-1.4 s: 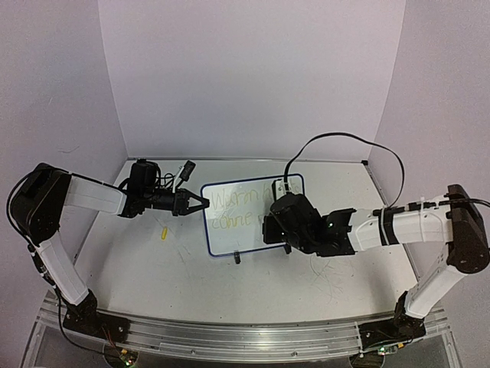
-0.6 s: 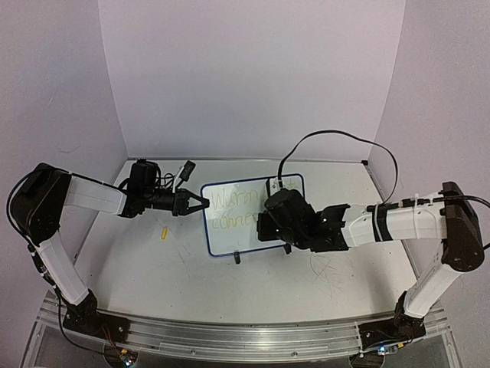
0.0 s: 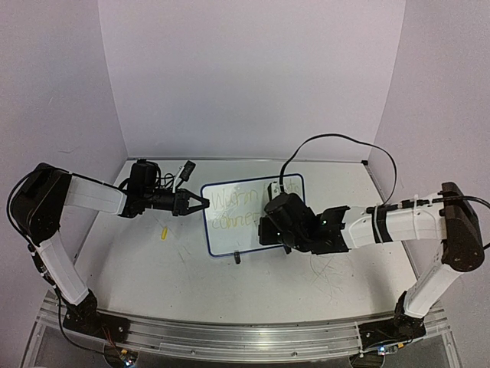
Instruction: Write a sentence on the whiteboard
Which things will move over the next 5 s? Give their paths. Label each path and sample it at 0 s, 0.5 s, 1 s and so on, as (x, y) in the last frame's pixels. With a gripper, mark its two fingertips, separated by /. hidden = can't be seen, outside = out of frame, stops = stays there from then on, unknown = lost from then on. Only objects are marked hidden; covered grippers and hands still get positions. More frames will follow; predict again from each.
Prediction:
white marker pen: (266, 222) (269, 220) (272, 217) (274, 214) (273, 212) (273, 216) (274, 222) (273, 220) (270, 217) (277, 215) (282, 220)
right gripper: (260, 222)/(262, 218) (263, 219)/(264, 215) (265, 216)/(267, 212) (268, 213)/(269, 209) (267, 212)/(269, 208) (267, 215)/(268, 211) (268, 221)/(269, 217) (266, 219)/(268, 215) (264, 216)/(265, 212) (271, 214)/(272, 210) (276, 219)/(278, 215)

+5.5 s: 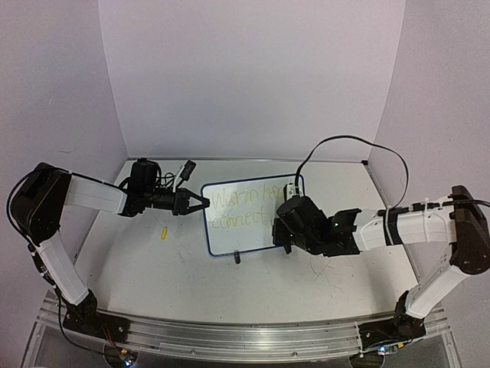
white marker pen: (281, 223) (286, 219) (309, 207) (321, 199) (314, 193) (297, 187) (281, 182) (215, 143) (205, 133) (202, 128) (201, 126)
yellow marker cap: (164, 233) (164, 233) (164, 233) (164, 233) (161, 210) (155, 166) (150, 125) (171, 106) (170, 99) (176, 104) (178, 105)
left gripper: (209, 201)/(209, 205) (209, 201)/(209, 205) (203, 192)/(202, 197) (186, 205)/(183, 209) (171, 196)/(168, 200) (160, 158)/(160, 162) (151, 123)/(152, 127) (171, 103)/(174, 107) (168, 97)/(171, 101) (174, 102)/(178, 106) (176, 103)/(180, 107)
right gripper: (275, 222)/(276, 219) (280, 217)/(282, 213) (302, 206)/(304, 203) (315, 198)/(318, 195) (308, 193)/(311, 189) (291, 187)/(293, 183) (274, 181)/(276, 177) (210, 143)/(213, 139) (198, 133)/(203, 128) (196, 127)/(201, 123) (196, 125)/(200, 121)

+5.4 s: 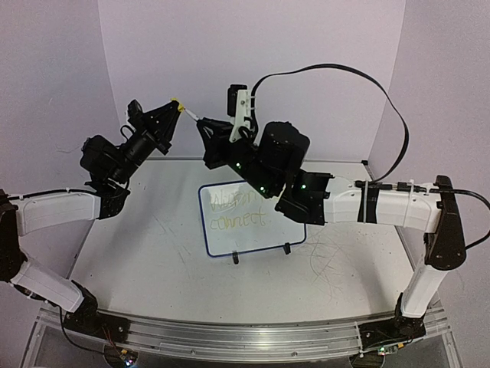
white marker pen: (202, 124) (198, 127) (195, 124) (192, 121) (189, 118) (189, 117) (172, 156) (163, 235) (163, 253) stops
yellow marker cap: (178, 104) (178, 104) (178, 104) (178, 104) (176, 101) (176, 101) (161, 133) (161, 213) (164, 233) (165, 238) (165, 238)
left gripper: (175, 102)/(179, 106) (175, 102)/(179, 106) (176, 102)/(180, 106) (176, 102)/(179, 105) (173, 99)/(177, 103) (174, 99)/(177, 103) (161, 131)/(163, 136) (162, 211)/(160, 215) (166, 231)/(162, 235) (167, 214)/(162, 219) (151, 113)/(149, 120)
right gripper: (197, 123)/(201, 119) (193, 125)/(198, 120) (188, 121)/(194, 117) (184, 118)/(189, 115) (181, 115)/(187, 112) (181, 117)/(191, 113) (237, 136)/(265, 129) (283, 150)/(320, 143) (297, 147)/(334, 142) (308, 140)/(346, 137) (334, 103)/(371, 108)

